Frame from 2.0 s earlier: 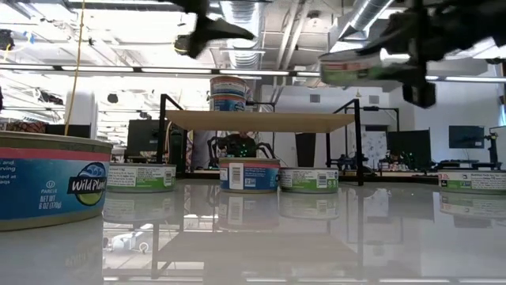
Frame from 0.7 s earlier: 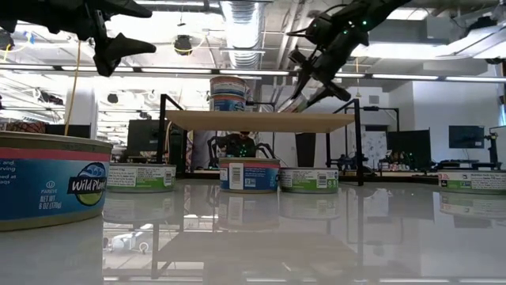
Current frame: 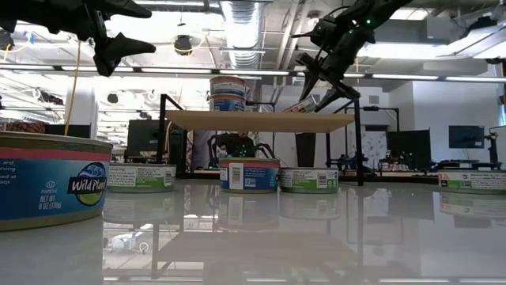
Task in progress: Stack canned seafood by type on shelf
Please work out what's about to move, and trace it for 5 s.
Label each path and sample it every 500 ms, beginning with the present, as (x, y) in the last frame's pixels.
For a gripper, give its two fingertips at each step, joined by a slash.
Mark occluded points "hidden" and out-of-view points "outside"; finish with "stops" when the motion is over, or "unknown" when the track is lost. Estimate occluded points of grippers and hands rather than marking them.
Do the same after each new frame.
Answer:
green-label seafood can: (300, 109) (296, 114) (293, 114) (297, 114) (308, 115) (312, 116) stops
green-label seafood can: (308, 180) (308, 180) (308, 180) (308, 180) (308, 180) (308, 180) (308, 180) (308, 180) (312, 181) (386, 189) (412, 190)
robot's left gripper: (155, 47)/(152, 17) (155, 46)/(152, 17) (156, 46)/(152, 17) (157, 49)/(155, 22) (157, 49)/(155, 22) (157, 49)/(155, 21) (158, 50)/(157, 24) (157, 55)/(159, 34) (160, 58)/(163, 35) (192, 63)/(200, 35) (263, 75)/(289, 37)
robot's right gripper: (299, 102)/(314, 112) (300, 102)/(315, 113) (286, 92)/(300, 104) (294, 105)/(310, 114) (307, 108)/(324, 114) (313, 81)/(329, 89) (350, 68)/(368, 80) (320, 137)/(341, 147) (319, 178)/(341, 184) (383, 176)/(395, 185) (409, 106)/(415, 122)

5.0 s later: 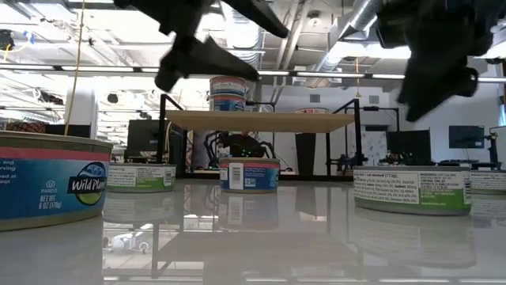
green-label seafood can: (412, 190) (412, 190) (357, 187) (357, 187) (357, 187) (357, 187) (343, 188) (336, 188) (353, 168) (358, 164) (365, 163)
robot's left gripper: (263, 75)/(289, 37) (280, 98)/(310, 59) (279, 100)/(309, 59) (277, 107)/(309, 63) (276, 108)/(309, 61) (287, 142)/(324, 93) (279, 175)/(318, 134) (260, 198)/(299, 156) (279, 185)/(317, 138) (339, 203)/(374, 146) (344, 193)/(366, 160)
robot's right gripper: (409, 106)/(415, 122) (469, 163)/(470, 174) (398, 124)/(402, 142) (419, 139)/(426, 152) (386, 128)/(395, 152) (381, 157)/(394, 181) (366, 174)/(377, 189) (366, 179)/(371, 185) (369, 182)/(370, 184) (370, 182)/(372, 184) (378, 179)/(380, 181)

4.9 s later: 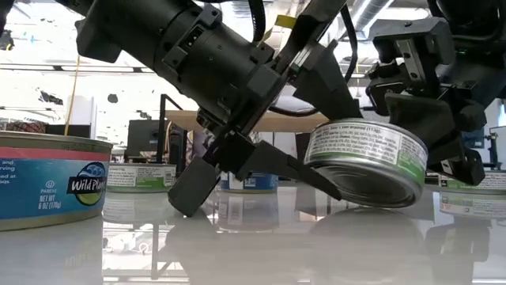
green-label seafood can: (366, 163) (361, 165) (256, 113) (227, 75) (239, 57) (247, 61) (250, 66) (250, 66) (251, 56) (251, 54) (251, 52)
robot's left gripper: (341, 198)/(369, 154) (340, 181)/(360, 154) (248, 111)/(264, 92) (215, 74)/(221, 54) (237, 62)/(241, 42) (244, 72)/(247, 54) (245, 75)/(248, 57) (245, 75)/(249, 57) (247, 66)/(250, 48) stops
robot's right gripper: (379, 182)/(380, 184) (385, 148)/(389, 158) (450, 124)/(454, 136) (363, 87)/(368, 102) (302, 71)/(307, 85) (300, 89)/(309, 107) (296, 84)/(308, 107) (292, 75)/(307, 108) (285, 44)/(294, 80) (265, 41)/(276, 77) (265, 41)/(274, 72)

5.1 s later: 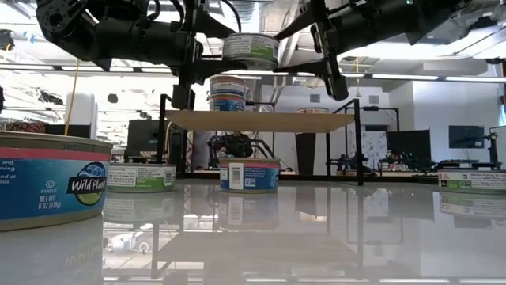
green-label seafood can: (251, 51) (244, 60) (238, 68) (237, 74) (236, 80) (236, 80) (237, 76) (238, 69) (239, 63) (236, 61) (234, 61)
robot's left gripper: (248, 65)/(250, 43) (247, 72)/(250, 50) (246, 81)/(249, 63) (242, 92)/(246, 78) (243, 91)/(246, 77) (243, 91)/(246, 77) (245, 82)/(247, 68) (245, 78)/(248, 64) (246, 76)/(248, 62) (246, 72)/(248, 57) (245, 82)/(249, 52)
robot's right gripper: (266, 44)/(274, 70) (268, 54)/(270, 60) (269, 57)/(272, 69) (285, 80)/(296, 104) (277, 70)/(289, 98) (277, 69)/(292, 102) (270, 53)/(287, 96) (247, 44)/(256, 87) (244, 48)/(250, 82) (243, 50)/(247, 74) (243, 51)/(247, 72)

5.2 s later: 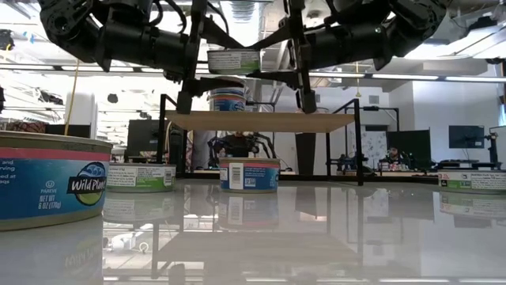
green-label seafood can: (234, 62) (235, 70) (274, 68) (319, 61) (314, 89) (307, 98) (307, 98) (308, 99) (310, 100) (311, 102) (312, 104)
robot's left gripper: (244, 85)/(249, 54) (243, 85)/(249, 55) (227, 58)/(232, 28) (175, 54)/(181, 26) (156, 47)/(159, 22) (151, 55)/(155, 32) stops
robot's right gripper: (243, 50)/(247, 73) (245, 59)/(250, 82) (284, 51)/(291, 72) (324, 51)/(330, 65) (316, 81)/(323, 93) (308, 90)/(316, 102) (308, 90)/(316, 102) (306, 90)/(318, 105) (311, 94)/(324, 109) (323, 83)/(337, 99) (320, 63)/(333, 82)

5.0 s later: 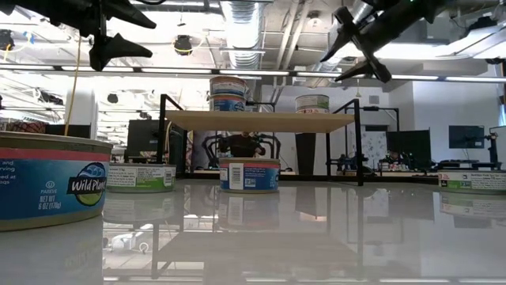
blue-label seafood can: (24, 180) (24, 180) (24, 180) (24, 180) (22, 180) (19, 180) (29, 181) (47, 182) (99, 182) (248, 180) (250, 180)
robot's left gripper: (153, 52)/(156, 28) (159, 78)/(167, 56) (162, 74)/(177, 47) (151, 71)/(180, 36) (70, 92)/(118, 37) outside/(32, 97) (18, 100)/(66, 48) outside/(10, 85) (76, 209)/(141, 154) (194, 173)/(237, 123) (205, 172)/(246, 126)
robot's right gripper: (320, 63)/(333, 82) (361, 93)/(383, 104) (397, 95)/(421, 102) (422, 107)/(442, 113) (387, 118)/(399, 142) (398, 110)/(409, 142) (391, 113)/(402, 143) (390, 113)/(401, 143) (388, 110)/(399, 140) (376, 119)/(395, 150) (294, 145)/(319, 178)

